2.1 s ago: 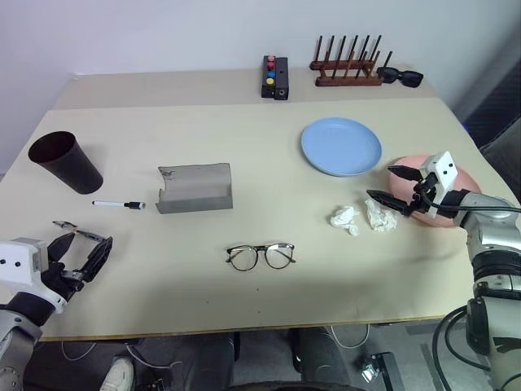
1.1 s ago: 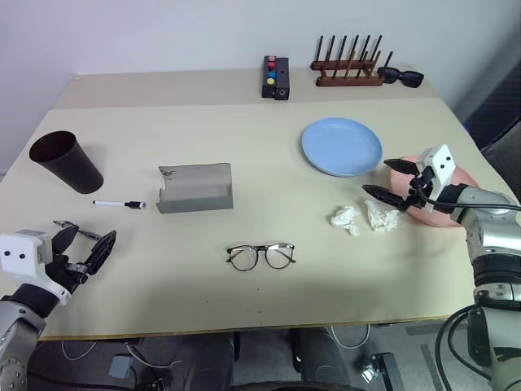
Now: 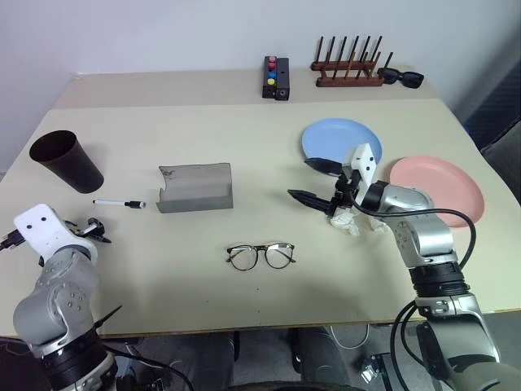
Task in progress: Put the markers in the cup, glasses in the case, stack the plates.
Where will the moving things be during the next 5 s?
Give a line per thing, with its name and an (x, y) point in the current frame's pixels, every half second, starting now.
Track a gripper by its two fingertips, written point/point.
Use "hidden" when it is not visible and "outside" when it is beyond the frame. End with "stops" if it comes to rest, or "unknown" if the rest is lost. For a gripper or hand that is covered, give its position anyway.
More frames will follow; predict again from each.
gray pen: (82, 232) hidden hidden hidden (15, 108) (33, 124) (51, 139) hidden hidden (68, 147) (68, 147)
white marker with black cap: (119, 204) (119, 204) (119, 204) (119, 204) (119, 204) (119, 204) (119, 204) (119, 204) hidden hidden (112, 169)
left gripper: (67, 222)/(92, 220) (51, 217)/(66, 217) (33, 211)/(39, 212) outside (11, 108)/(19, 105) (20, 119)/(31, 112) (29, 129)/(44, 119) (36, 90)/(78, 83) (70, 139)/(102, 135) (103, 191)/(120, 189) (113, 176)/(120, 175)
right gripper: (287, 191)/(304, 160) (273, 201)/(288, 168) (250, 205)/(266, 171) (193, 200)/(212, 163) (194, 200)/(214, 165) (194, 199)/(214, 164) (194, 198)/(215, 163) (194, 198)/(215, 163) (194, 200)/(215, 165) stops

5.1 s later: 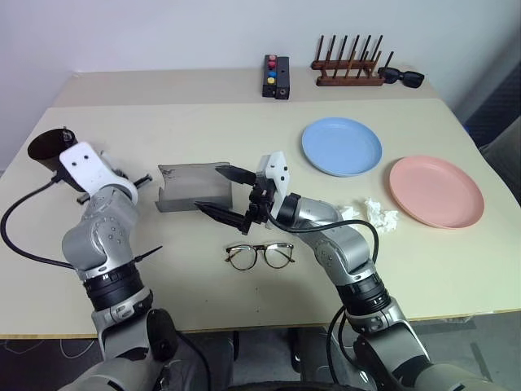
white marker with black cap: (112, 169) (46, 82) (22, 90) (26, 122) (32, 135) hidden hidden hidden hidden hidden hidden
gray glasses case: (195, 189) (195, 189) (195, 189) (195, 189) (195, 189) (193, 189) (189, 189) (199, 190) (218, 193) (223, 199) (224, 200)
left gripper: (113, 172)/(119, 171) (44, 88)/(54, 85) (20, 94)/(28, 91) (20, 122)/(31, 118) (15, 125)/(39, 118) (66, 124)/(101, 128) (167, 168)/(188, 194) (191, 201)/(202, 223) (210, 212)/(219, 221) (228, 220)/(232, 238) (247, 224)/(245, 255)
right gripper: (194, 203)/(215, 168) (191, 203)/(211, 167) (191, 190)/(213, 155) (192, 177)/(215, 144) (194, 177)/(216, 144) (217, 181)/(238, 147) (253, 202)/(269, 166) (260, 218)/(275, 180) (262, 219)/(277, 182) (269, 224)/(285, 187) (279, 231)/(294, 194)

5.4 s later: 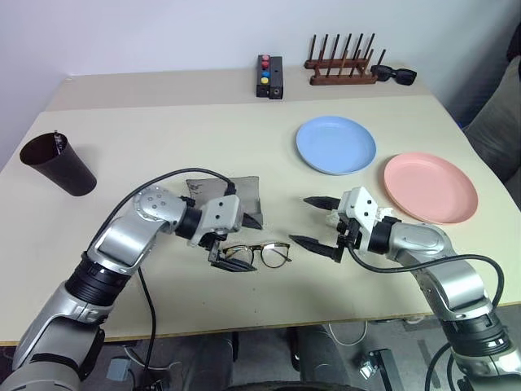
gray glasses case: (225, 202) (226, 202) (228, 203) (229, 203) (229, 203) (229, 203) (229, 203) (229, 204) (229, 204) (230, 205) (230, 213)
clear-lens eyeglasses: (260, 257) (259, 257) (259, 258) (258, 253) (239, 215) (222, 195) (226, 204) (227, 213) (230, 209) (230, 209) hidden
left gripper: (263, 228)/(257, 270) (263, 240)/(258, 270) (262, 248)/(259, 265) (260, 250)/(260, 254) (240, 215)/(240, 220) (224, 197)/(223, 201) (229, 201)/(227, 212) (232, 199)/(230, 221) (234, 169)/(236, 191) (219, 156)/(222, 161) (226, 189)/(228, 195)
right gripper: (288, 236)/(303, 200) (289, 237)/(304, 201) (289, 237)/(305, 201) (289, 236)/(306, 200) (291, 234)/(307, 198) (291, 232)/(308, 196) (291, 233)/(308, 197) (291, 234)/(308, 198) (289, 232)/(305, 197) (280, 230)/(296, 193) (277, 230)/(294, 193)

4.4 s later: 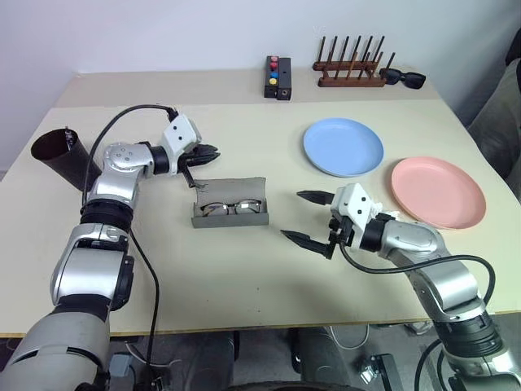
gray glasses case: (230, 204) (230, 212) (230, 218) stops
blue plate: (341, 147) (341, 147) (341, 147) (341, 147) (341, 147) (345, 144) (378, 140) (442, 173) (442, 190) stops
crumpled white tissue: hidden hidden hidden hidden hidden (345, 220) (345, 220) (345, 220) (345, 220) (345, 220) (355, 212)
left gripper: (217, 149)/(221, 154) (225, 182)/(226, 188) (230, 209)/(231, 215) (231, 203)/(233, 209) (232, 197)/(235, 203) (234, 195)/(237, 200) (241, 191)/(244, 197) (254, 195)/(258, 200) stops
right gripper: (280, 231)/(296, 193) (278, 230)/(295, 193) (276, 230)/(293, 192) (297, 207)/(311, 178) (319, 185)/(328, 163) (335, 170)/(340, 163) (361, 172)/(366, 166) (419, 204)/(426, 195) (401, 219)/(416, 193) (336, 236)/(353, 202) (340, 221)/(353, 200)

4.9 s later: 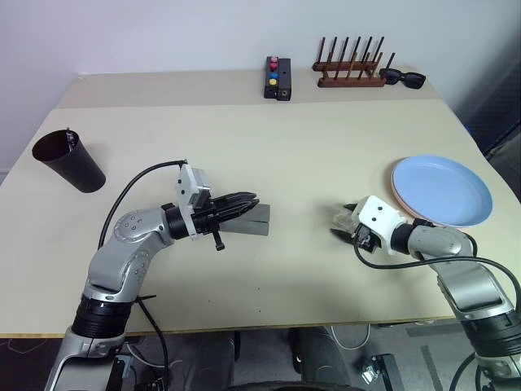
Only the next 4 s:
crumpled white tissue: (345, 220) (395, 182) (421, 182) (418, 194) stops
crumpled white tissue: (381, 216) (381, 216) (381, 216) (381, 216) (374, 216) (401, 169) hidden (450, 195) (450, 195)
left gripper: (256, 195)/(260, 200) (257, 196)/(260, 202) (258, 196)/(261, 202) (260, 196)/(263, 203) (259, 196)/(262, 203) (258, 195)/(261, 202) (239, 194)/(242, 200) (184, 204)/(189, 209) (146, 213)/(151, 217)
right gripper: (330, 230)/(343, 206) (382, 187)/(392, 176) (405, 185)/(417, 173) (383, 200)/(406, 174) (366, 221)/(374, 210) (396, 167)/(400, 163) (394, 175)/(420, 155) (371, 195)/(397, 166) (357, 206)/(378, 176)

